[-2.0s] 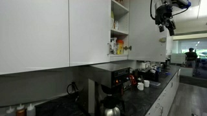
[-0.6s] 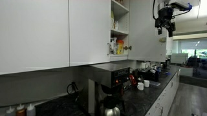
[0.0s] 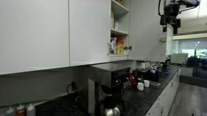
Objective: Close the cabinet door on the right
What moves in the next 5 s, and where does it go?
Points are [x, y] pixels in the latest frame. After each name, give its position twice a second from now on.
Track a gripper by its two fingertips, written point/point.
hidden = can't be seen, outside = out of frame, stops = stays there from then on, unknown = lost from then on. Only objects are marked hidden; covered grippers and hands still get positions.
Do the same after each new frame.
gripper: [175, 34]/[165, 32] [176, 34]/[166, 32] [175, 34]/[166, 32] [175, 34]/[166, 32] [179, 33]/[173, 32] [188, 34]/[181, 33] [190, 35]/[183, 34] [186, 36]/[179, 35] [181, 37]/[174, 38] [177, 34]/[169, 35] [174, 31]/[167, 32]

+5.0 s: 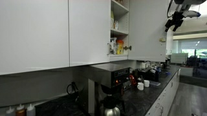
white cabinet door: [148, 29] [148, 29] [148, 29] [148, 29] [148, 29] [148, 29] [147, 29] [146, 29] [145, 29] [143, 29] [141, 30]
gripper: [174, 31]/[167, 32] [171, 30]/[164, 31] [170, 32]/[163, 32] [168, 32]/[162, 32] [166, 32]/[160, 32] [165, 32]/[159, 31] [163, 30]/[159, 30] [161, 30]/[157, 29] [159, 29]/[155, 29] [154, 29]/[151, 28] [151, 30]/[148, 29]

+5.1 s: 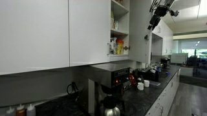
white cabinet door: [140, 30] [141, 30] [141, 30] [141, 30] [141, 30] [141, 30] [141, 30] [140, 30] [139, 30] [136, 30] [132, 30]
gripper: [152, 30]/[149, 30] [160, 28]/[159, 27] [172, 25]/[169, 24] [179, 29]/[172, 30] [175, 36]/[168, 38] [168, 37]/[161, 37] [162, 37]/[155, 36] [156, 36]/[150, 34] [152, 36]/[146, 33] [147, 36]/[142, 33] [142, 35]/[137, 32]

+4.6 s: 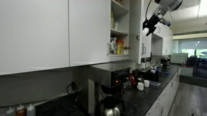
white cabinet door: [136, 30] [131, 30] [127, 30] [125, 30] [123, 30] [122, 30] [122, 30] stops
gripper: [147, 36]/[141, 32] [141, 35]/[136, 32] [136, 34]/[131, 31] [134, 33]/[129, 31] [132, 36]/[127, 35] [129, 39]/[125, 38] [128, 40]/[124, 41] [125, 40]/[121, 40] [123, 40]/[119, 40] stops

